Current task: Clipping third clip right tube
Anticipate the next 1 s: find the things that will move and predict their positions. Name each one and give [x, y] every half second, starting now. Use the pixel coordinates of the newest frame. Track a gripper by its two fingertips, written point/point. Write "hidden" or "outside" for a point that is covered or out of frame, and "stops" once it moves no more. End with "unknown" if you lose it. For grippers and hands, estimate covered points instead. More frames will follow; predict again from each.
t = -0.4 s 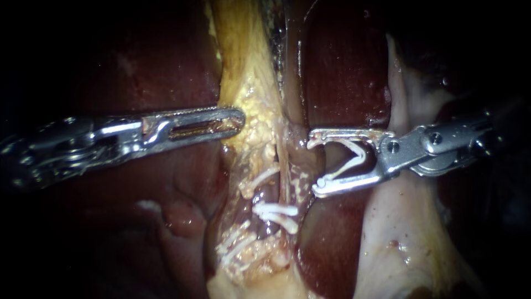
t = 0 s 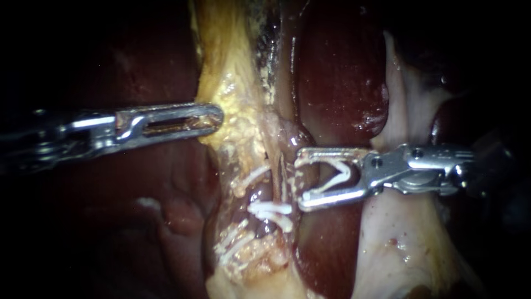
white surgical clip: [324, 175] [277, 189] [268, 207]
yellowish gallbladder tissue: [238, 81] [227, 81] [225, 79]
left gripper: [223, 115]/[221, 122] [192, 119]/[190, 126] [187, 116]/[184, 124]
right gripper: [298, 154]/[300, 205] [256, 168]/[247, 208] [246, 190]/[249, 228]

